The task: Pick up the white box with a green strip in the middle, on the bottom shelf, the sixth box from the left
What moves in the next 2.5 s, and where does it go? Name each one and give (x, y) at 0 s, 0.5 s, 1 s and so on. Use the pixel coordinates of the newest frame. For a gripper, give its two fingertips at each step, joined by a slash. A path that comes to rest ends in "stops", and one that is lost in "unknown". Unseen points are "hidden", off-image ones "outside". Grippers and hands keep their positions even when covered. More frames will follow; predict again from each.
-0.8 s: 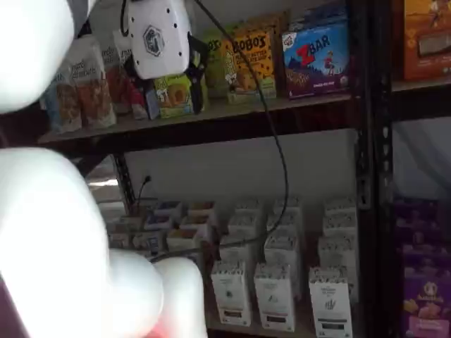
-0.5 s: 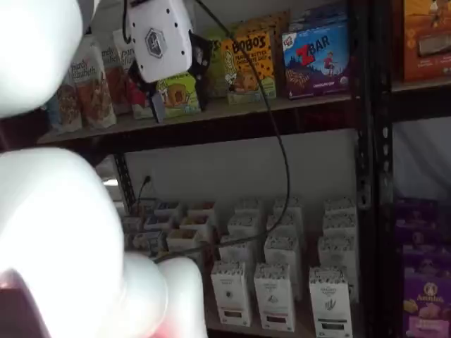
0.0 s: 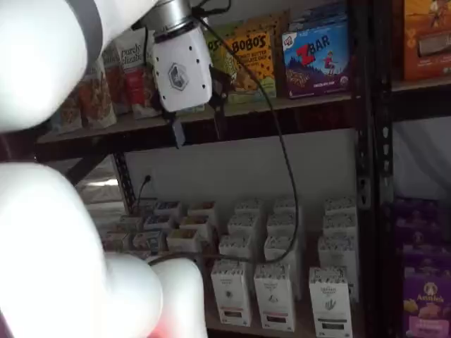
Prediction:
gripper: (182, 140)/(221, 132) (209, 187)/(246, 181) (233, 225)/(268, 222) (249, 252)/(283, 250) (264, 272)/(297, 271) (268, 275)/(300, 275)

